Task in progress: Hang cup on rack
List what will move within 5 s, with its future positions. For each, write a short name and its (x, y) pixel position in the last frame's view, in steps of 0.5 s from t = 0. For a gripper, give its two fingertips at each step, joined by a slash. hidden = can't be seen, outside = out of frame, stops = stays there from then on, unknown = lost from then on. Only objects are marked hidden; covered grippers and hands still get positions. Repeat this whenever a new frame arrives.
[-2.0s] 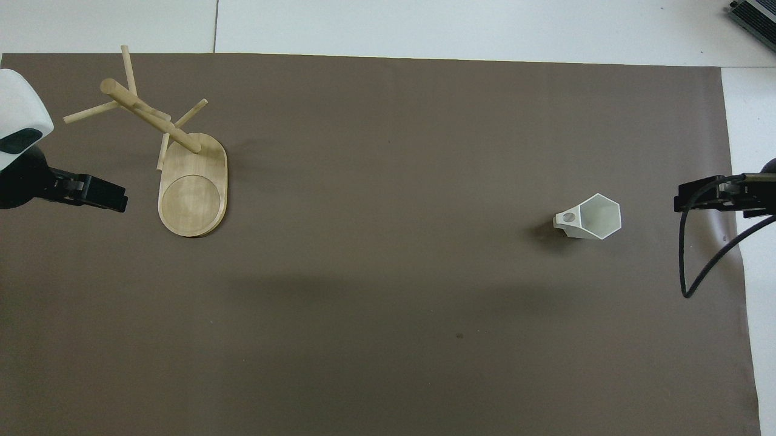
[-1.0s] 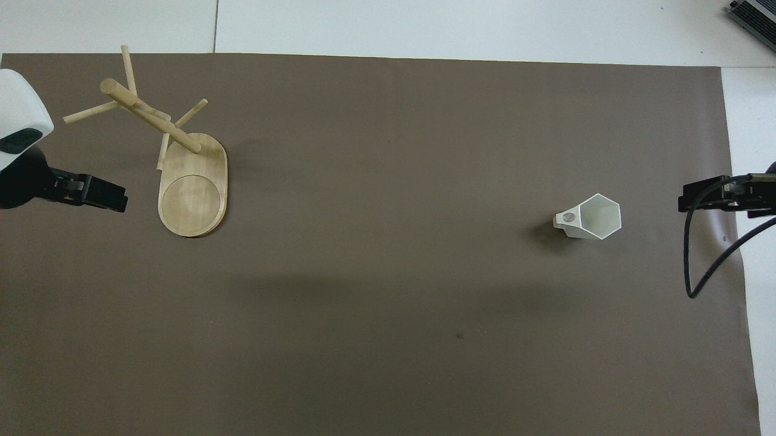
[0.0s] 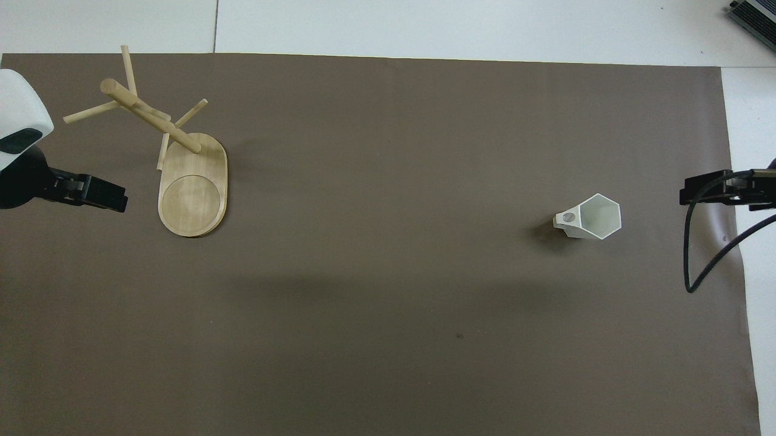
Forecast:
robot's right gripper: (751, 203)/(685, 197) (751, 203)/(685, 197) (751, 203)/(685, 197) (749, 188)/(684, 182) (721, 189)/(661, 183) (687, 179)/(634, 178) (659, 185)/(610, 188) (650, 199)/(603, 202) (648, 203)/(602, 205) (645, 208)/(600, 208) (639, 220)/(595, 217)

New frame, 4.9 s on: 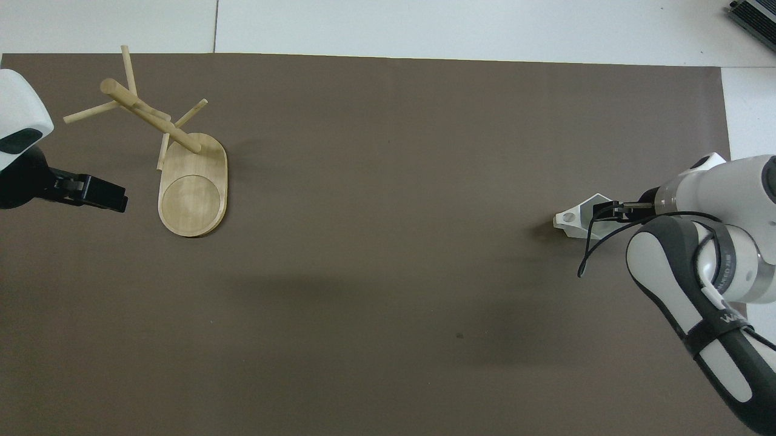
white faceted cup: (590, 218) (590, 218) (590, 218) (590, 218) (594, 218) (594, 216) (598, 208) (604, 197) (613, 184) (633, 180) (652, 177)
robot's right gripper: (640, 218)/(596, 215) (638, 221)/(594, 218) (637, 221)/(595, 218) (622, 221)/(604, 220) (615, 221)/(610, 220) (613, 220)/(611, 220) (616, 213)/(614, 213) (623, 201)/(621, 201) (636, 188)/(634, 187) (660, 184)/(657, 184) (682, 182)/(679, 182)

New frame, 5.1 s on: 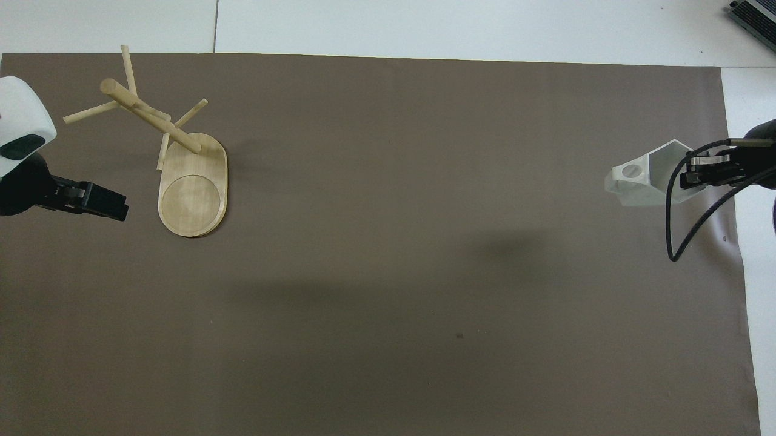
white faceted cup: (657, 176) (670, 179) (672, 176) (656, 174) (600, 175) (576, 176) (474, 178) (412, 186) (373, 182) (339, 184) (316, 189)
robot's left gripper: (121, 211)/(56, 202) (120, 208)/(54, 202) (123, 208)/(58, 203) (124, 207)/(58, 204) (131, 205)/(67, 207) (144, 202)/(79, 212) (189, 187)/(137, 227) (210, 156)/(186, 222) (228, 140)/(227, 212) (269, 151)/(267, 219) (286, 158)/(282, 226)
robot's right gripper: (687, 181)/(684, 181) (701, 185)/(699, 185) (707, 182)/(704, 181) (692, 179)/(689, 179) (615, 181)/(613, 181) (547, 177)/(544, 176) (490, 190)/(488, 190) (428, 196)/(425, 196) (388, 195)/(386, 194) (360, 199)/(358, 197) (348, 205)/(346, 204)

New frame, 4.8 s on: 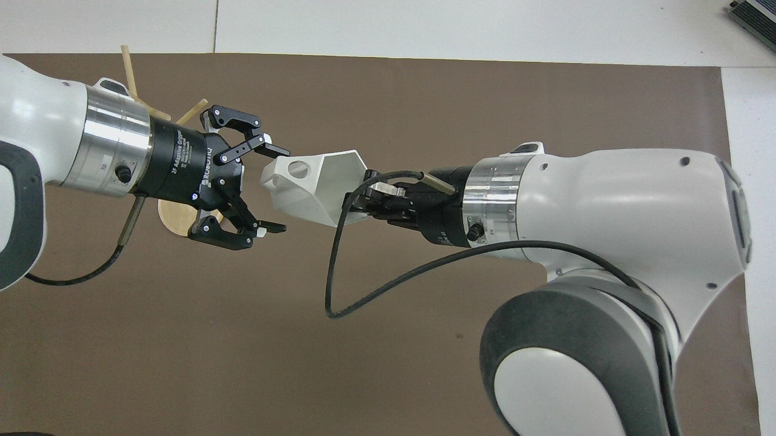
white faceted cup: (316, 188) (315, 190) (315, 191) (313, 193) (308, 192) (298, 184) (283, 173) (271, 166) (253, 152) (232, 137) (208, 129)
robot's left gripper: (284, 157)/(280, 225) (294, 163)/(289, 230) (301, 169)/(296, 235) (301, 174)/(298, 225) (298, 173)/(296, 224) (289, 169)/(288, 220) (268, 162)/(272, 210) (233, 154)/(247, 194) (217, 151)/(239, 182) (202, 145)/(230, 167) (182, 142)/(211, 160)
robot's right gripper: (351, 203)/(348, 202) (348, 205)/(346, 204) (350, 206)/(347, 205) (347, 209)/(345, 208) (351, 209)/(341, 204) (375, 217)/(329, 193) (378, 217)/(329, 192) (401, 202)/(350, 187) (473, 184)/(422, 192) (554, 169)/(504, 190) (634, 165)/(584, 190)

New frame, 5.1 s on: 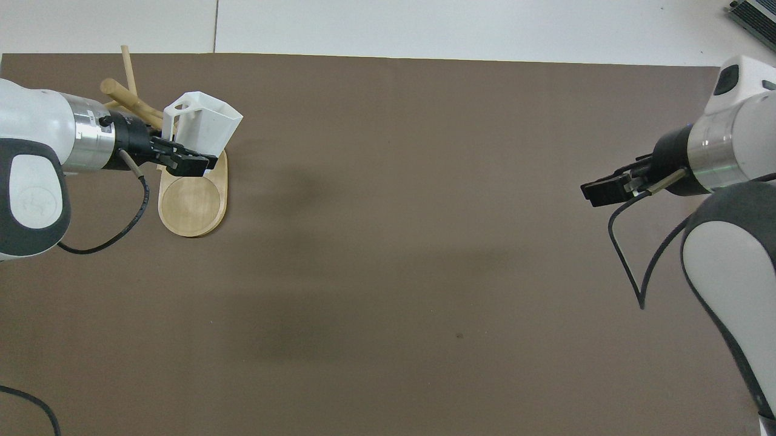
white faceted cup: (202, 127) (201, 128) (194, 128) (178, 125) (174, 127) (173, 126) (166, 128) (167, 127) (171, 124) stops
robot's left gripper: (181, 141)/(211, 158) (182, 142)/(212, 158) (174, 142)/(205, 157) (159, 141)/(191, 153) (158, 144)/(191, 153) (153, 143)/(186, 151) (151, 147)/(184, 154) (149, 146)/(185, 154) (140, 152)/(181, 168) (106, 161)/(133, 208) (115, 150)/(109, 212)
robot's right gripper: (651, 163)/(598, 190) (694, 164)/(637, 187) (709, 181)/(651, 199) (732, 196)/(669, 198) (734, 203)/(671, 197) (761, 189)/(697, 186) stops

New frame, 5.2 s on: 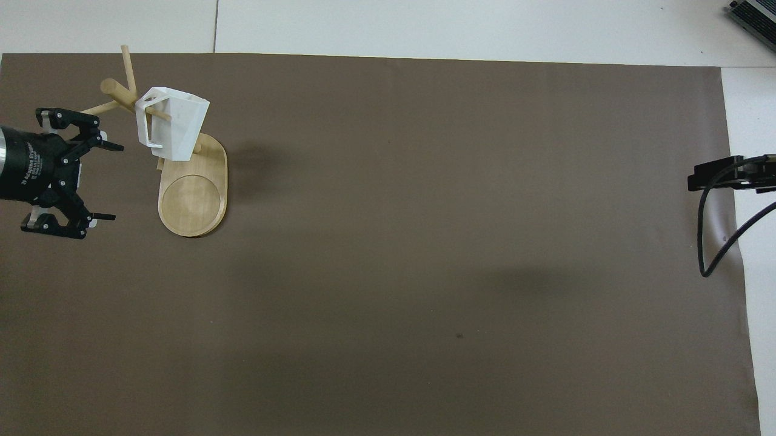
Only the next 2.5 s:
robot's left gripper: (115, 153)/(93, 214) (100, 172)/(43, 209) (91, 194)/(23, 204) (79, 209)/(8, 207) stops

